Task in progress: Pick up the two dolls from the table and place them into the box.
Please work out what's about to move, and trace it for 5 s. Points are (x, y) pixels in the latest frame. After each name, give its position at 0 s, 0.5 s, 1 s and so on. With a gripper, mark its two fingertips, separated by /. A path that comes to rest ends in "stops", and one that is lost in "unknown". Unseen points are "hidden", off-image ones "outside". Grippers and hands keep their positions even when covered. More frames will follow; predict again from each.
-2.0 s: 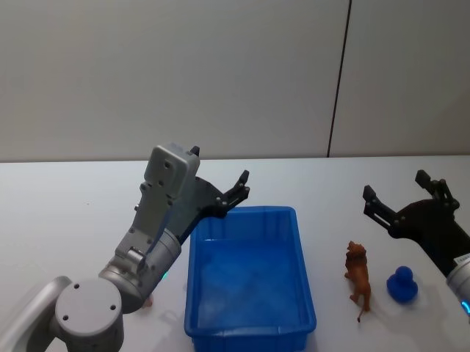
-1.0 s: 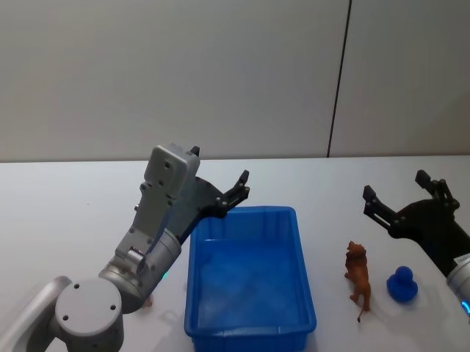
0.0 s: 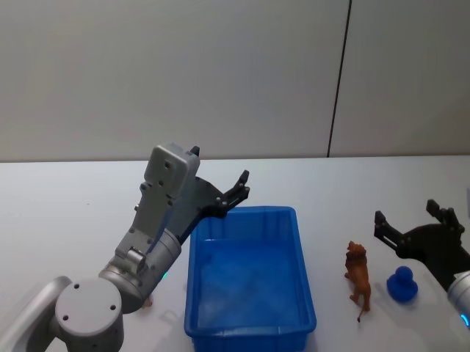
blue rubber duck: (402, 285) (402, 285) (402, 284) (401, 283) (400, 283) (386, 261) (370, 235) (325, 228) (269, 241) (226, 258) (220, 263)
robot's right gripper: (378, 214)/(427, 203) (387, 235)/(434, 226) (387, 254)/(433, 246) (385, 267)/(420, 261) (388, 270)/(402, 267) (383, 253)/(392, 250) (359, 224)/(366, 221) (313, 219)/(319, 215) (258, 234)/(264, 228) (235, 246)/(254, 227) (248, 238)/(283, 212)

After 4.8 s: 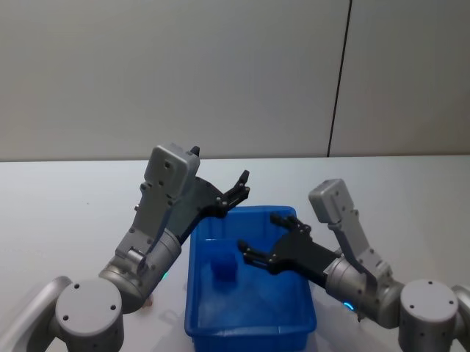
blue rubber duck: (224, 265) (214, 260) stops
brown toy lion: (358, 275) (358, 275) (358, 275) (358, 275) (358, 275) (358, 275) (355, 262) (345, 243) (315, 223) (263, 252) (226, 301)
robot's right gripper: (239, 243)/(269, 217) (267, 231)/(305, 207) (306, 233)/(349, 215) (328, 252)/(373, 238) (332, 273)/(376, 262) (340, 289)/(371, 283) (349, 283)/(361, 281) (342, 258)/(355, 254) (312, 239)/(324, 233) (264, 245)/(278, 235) (229, 259)/(258, 234)

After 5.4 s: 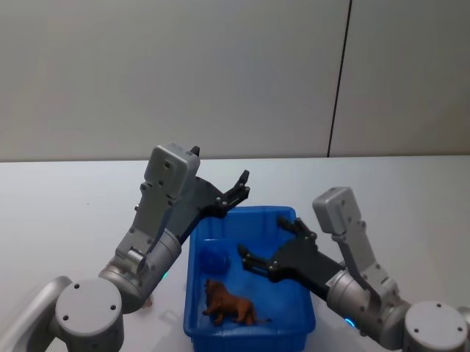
pink toy pig: (141, 279) (141, 279) (141, 279) (141, 279) (141, 279) (141, 279) (141, 279) (141, 279) (141, 279) (141, 279) (142, 266)
robot's left gripper: (198, 146)/(245, 170) (198, 146)/(245, 170) (198, 146)/(245, 170) (188, 152)/(235, 174) (157, 170)/(206, 185) (122, 203)/(172, 209) (106, 232)/(156, 233) (110, 248)/(158, 248) (117, 258)/(164, 258) (121, 266)/(164, 265) (130, 269)/(152, 269)
robot's right gripper: (238, 248)/(275, 220) (277, 235)/(319, 212) (321, 235)/(368, 218) (349, 239)/(398, 227) (357, 241)/(407, 230) stops

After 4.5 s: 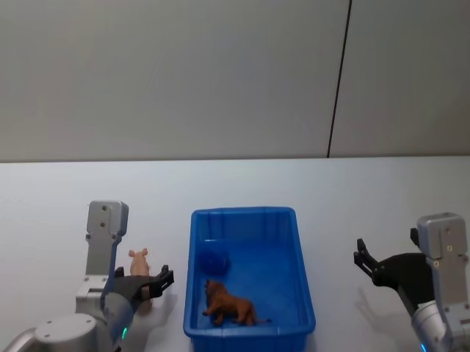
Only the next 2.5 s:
pink toy pig: (141, 279) (142, 266) (143, 253) (155, 236) (184, 213) (206, 194)
robot's left gripper: (121, 266)/(164, 265) (130, 269)/(152, 269) (130, 261)/(147, 261) (141, 226)/(159, 228) (170, 197)/(187, 202) (207, 187)/(223, 194)

